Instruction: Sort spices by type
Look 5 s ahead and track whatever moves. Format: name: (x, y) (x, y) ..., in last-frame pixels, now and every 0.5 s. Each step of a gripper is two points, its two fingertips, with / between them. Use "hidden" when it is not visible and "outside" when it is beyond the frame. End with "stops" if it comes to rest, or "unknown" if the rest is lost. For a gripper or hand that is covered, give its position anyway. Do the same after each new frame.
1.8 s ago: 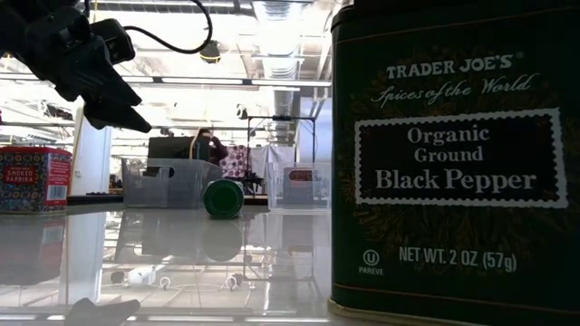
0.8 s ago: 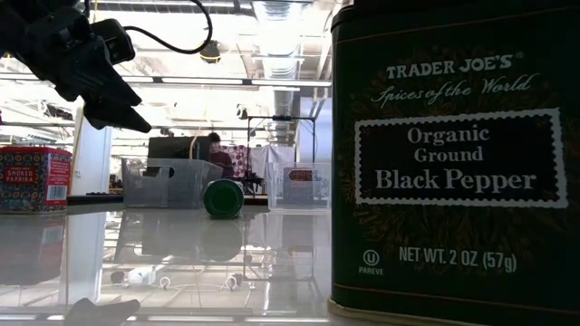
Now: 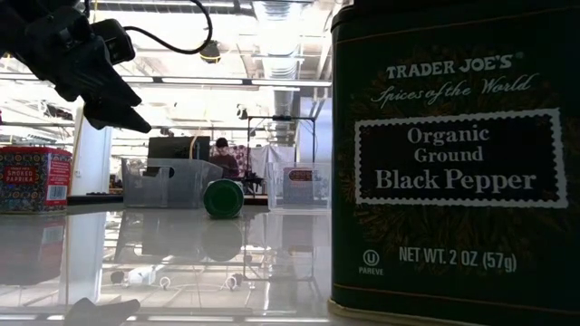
robot's right gripper: (412, 127)/(414, 129) (432, 114)/(440, 118) (468, 132)/(477, 138) (510, 155)/(514, 159) (496, 151)/(503, 154) (499, 154)/(515, 153) (537, 145)/(556, 153) (576, 164)/outside (551, 167)/(571, 181) (524, 169)/(540, 178) (525, 171)/(535, 179)

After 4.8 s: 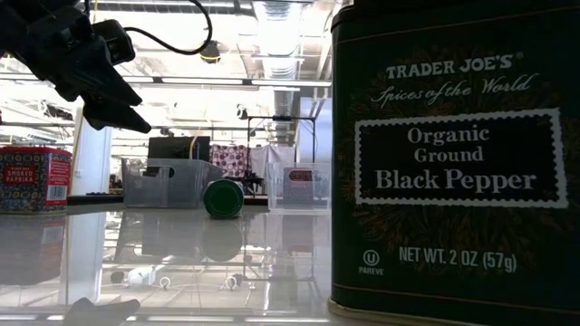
robot's left gripper: (149, 127)/(141, 103) (149, 127)/(141, 103) (149, 128)/(141, 103) (149, 127)/(141, 103) (149, 127)/(141, 103) (150, 126)/(141, 104) (153, 126)/(146, 106) (154, 126)/(149, 107) (156, 126)/(154, 109) stops
robot's right gripper: (520, 171)/(532, 178) (534, 172)/(540, 179) (521, 165)/(524, 174) (463, 163)/(467, 171) (419, 160)/(424, 166) (409, 152)/(413, 157) (435, 155)/(438, 159) (437, 152)/(441, 158) (454, 168)/(443, 170) (463, 198)/(453, 194) (425, 175)/(421, 174)

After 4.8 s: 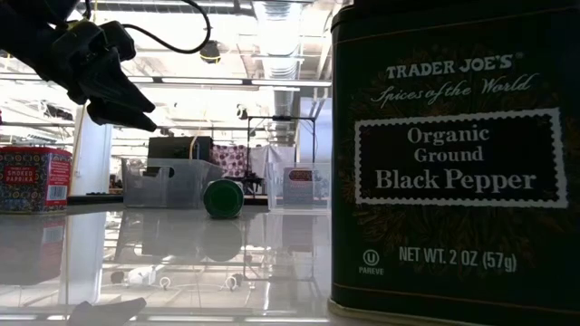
green black pepper tin: hidden hidden (302, 151) (299, 137) (307, 143) (297, 137) (290, 131) (287, 130) (286, 131) (286, 133) (261, 131)
robot's left gripper: (156, 126)/(154, 109) (156, 126)/(154, 110) (202, 102)/(202, 86) (260, 106)/(265, 98) (291, 114)/(295, 104) (295, 109)/(299, 96) (296, 108)/(300, 95) (297, 106)/(299, 99) (297, 105)/(299, 100) (297, 105)/(299, 100) (273, 103)/(273, 101)
robot's right gripper: (441, 187)/(435, 185) (352, 131)/(351, 134) (319, 151)/(319, 150) (313, 146)/(311, 145) (328, 155)/(325, 154) (317, 149)/(316, 147) (305, 140)/(305, 138) (304, 139)/(304, 138) (304, 139)/(304, 138) (304, 139)/(304, 138) (348, 146)/(346, 144)

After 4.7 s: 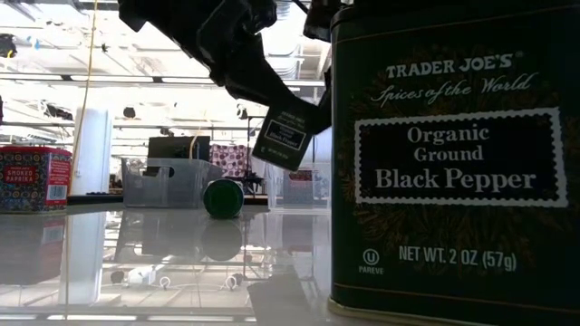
green black pepper tin: (285, 133) (244, 130) (203, 127) (179, 136) (177, 168) (172, 177) (174, 180) stops
robot's left gripper: (295, 107)/(297, 102) (248, 88)/(248, 86) (184, 78)/(184, 77) (183, 112)/(182, 110) (181, 152)/(179, 147) (177, 159)/(175, 156) (177, 166)/(174, 162) stops
robot's right gripper: (313, 147)/(311, 143) (361, 153)/(360, 150) (362, 172)/(360, 166) (349, 167)/(348, 162) (349, 168)/(348, 162) stops

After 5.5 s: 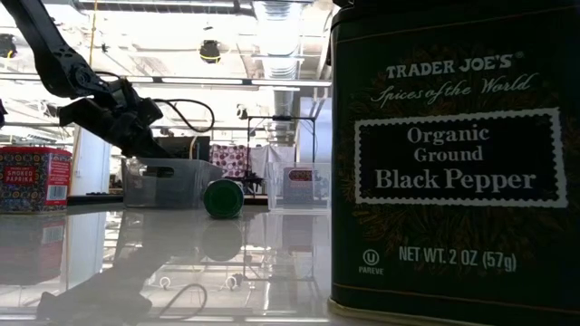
robot's left gripper: (177, 167)/(174, 163) (180, 164)/(176, 160) (187, 142)/(185, 137) (191, 104)/(190, 96) (183, 100)/(179, 89) (170, 114)/(159, 101) (165, 116)/(153, 101) (162, 115)/(149, 99) (166, 115)/(153, 101) (175, 120)/(167, 109) (179, 125)/(174, 117)
robot's right gripper: (345, 166)/(344, 160) (345, 166)/(344, 160) (344, 166)/(344, 161) (352, 195)/(359, 189) (329, 178)/(339, 176) (335, 133)/(344, 137) (499, 89)/(492, 88) outside outside outside outside

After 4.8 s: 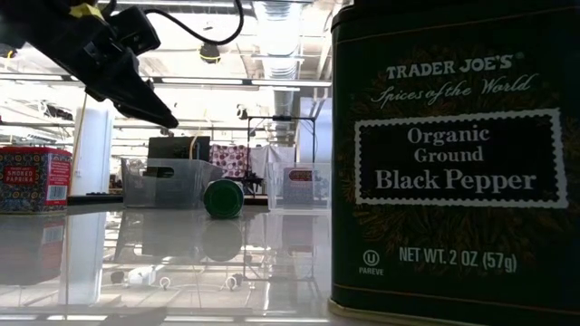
robot's right gripper: outside outside outside outside (502, 126)/(525, 114) (491, 141)/(520, 150) (490, 179)/(514, 174) (496, 194)/(520, 190) (494, 194)/(511, 190) (496, 194)/(507, 190) (373, 89)/(380, 100)

